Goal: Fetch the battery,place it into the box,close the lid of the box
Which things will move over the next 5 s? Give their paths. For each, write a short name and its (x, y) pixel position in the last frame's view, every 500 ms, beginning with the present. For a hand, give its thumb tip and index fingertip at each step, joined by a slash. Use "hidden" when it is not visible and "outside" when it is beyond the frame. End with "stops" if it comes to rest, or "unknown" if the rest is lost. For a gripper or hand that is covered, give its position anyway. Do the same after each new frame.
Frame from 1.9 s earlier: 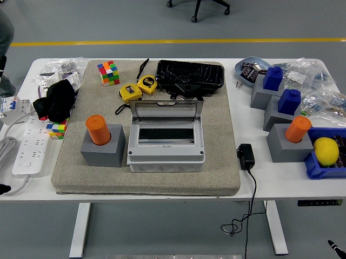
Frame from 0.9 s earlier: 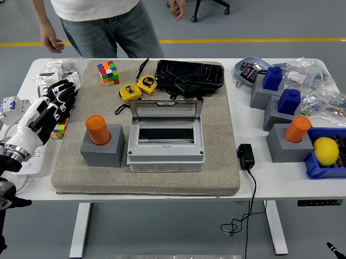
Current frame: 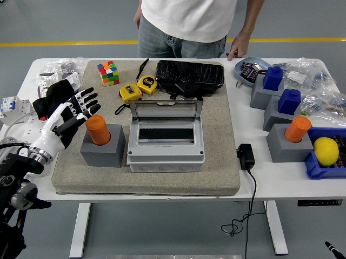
orange cylindrical battery: (98, 131) (98, 131) (98, 131) (99, 131) (100, 131) (99, 131) (99, 131) (97, 132) (93, 133) (89, 123) (84, 101)
left robot hand: (99, 106)/(92, 89) (115, 126)/(102, 92) (119, 126)/(108, 96) (122, 128)/(114, 102) (123, 128)/(115, 104) (119, 123)/(115, 108) (120, 123)/(114, 113) (119, 122)/(111, 115) (119, 122)/(104, 120) (116, 112)/(101, 114) (121, 96)/(101, 94)

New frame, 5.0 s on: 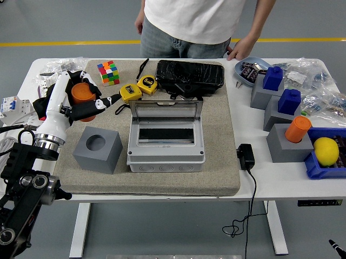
orange cylindrical battery: (84, 101) (133, 121) (165, 135) (179, 139) (180, 132) (178, 128) (177, 127) (176, 131) (175, 132) (173, 130) (172, 130)
left robot hand: (121, 96)/(101, 94) (173, 123)/(147, 120) (204, 141)/(175, 137) (217, 148)/(187, 142) (217, 140)/(183, 133) (213, 135)/(179, 129) (211, 134)/(178, 127) (211, 141)/(178, 132) (209, 143)/(177, 134) (207, 141)/(175, 132) (206, 141)/(174, 132)
human hand on the right: (228, 49)/(228, 60) (228, 49)/(228, 60) (228, 49)/(228, 60) (228, 49)/(228, 60) (228, 49)/(228, 60) (199, 47)/(199, 56) (177, 73)/(175, 82) (172, 92)/(168, 103) (172, 93)/(168, 106) (172, 94)/(169, 108) (172, 94)/(169, 109)

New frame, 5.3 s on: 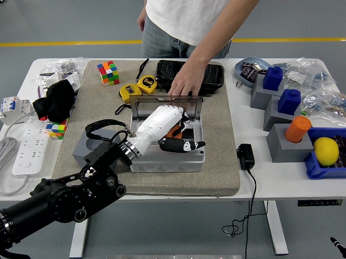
tinted transparent box lid: (167, 108) (167, 108) (167, 107) (167, 107) (167, 107) (167, 107) (167, 107) (167, 108) (167, 112) (167, 121) (167, 129)
left robot hand: (205, 144)/(174, 134) (205, 149)/(184, 131) (212, 155)/(207, 131) (209, 120)/(212, 107) (145, 13)/(168, 12) (167, 67)/(158, 52) (175, 100)/(159, 74) (178, 117)/(163, 90) (183, 124)/(169, 102) (189, 146)/(176, 123) (203, 145)/(193, 121)
human hand on the left: (141, 28)/(143, 31) (141, 28)/(143, 31) (141, 28)/(143, 31) (141, 28)/(143, 31) (141, 28)/(143, 31) (141, 28)/(143, 31) (141, 28)/(143, 31) (141, 29)/(143, 31) (141, 29)/(143, 31) (139, 29)/(142, 32) (124, 17)/(126, 20)
human hand on the right: (172, 94)/(169, 110) (172, 94)/(169, 110) (172, 96)/(168, 111) (172, 96)/(168, 111) (172, 96)/(168, 112) (172, 96)/(168, 112) (172, 96)/(168, 112) (172, 96)/(168, 111) (172, 96)/(173, 110) (169, 102)/(175, 111) (170, 101)/(176, 112)

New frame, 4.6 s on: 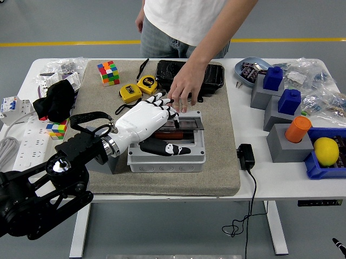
tinted transparent box lid: (167, 124) (167, 130) stops
left robot hand: (190, 151)/(178, 127) (207, 144)/(196, 119) (132, 55)/(143, 42) (27, 17)/(46, 12) (37, 52)/(28, 42) (37, 58)/(27, 47) (35, 56)/(26, 46) (35, 55)/(27, 45) (29, 55)/(25, 46) (19, 53)/(18, 48) (13, 55)/(16, 52)
human hand on the left: (139, 29)/(142, 32) (120, 14)/(122, 17) outside outside outside outside outside outside outside outside outside
human hand on the right: (169, 104)/(175, 112) (170, 100)/(176, 112) (129, 67)/(146, 71) outside outside outside outside outside outside outside outside

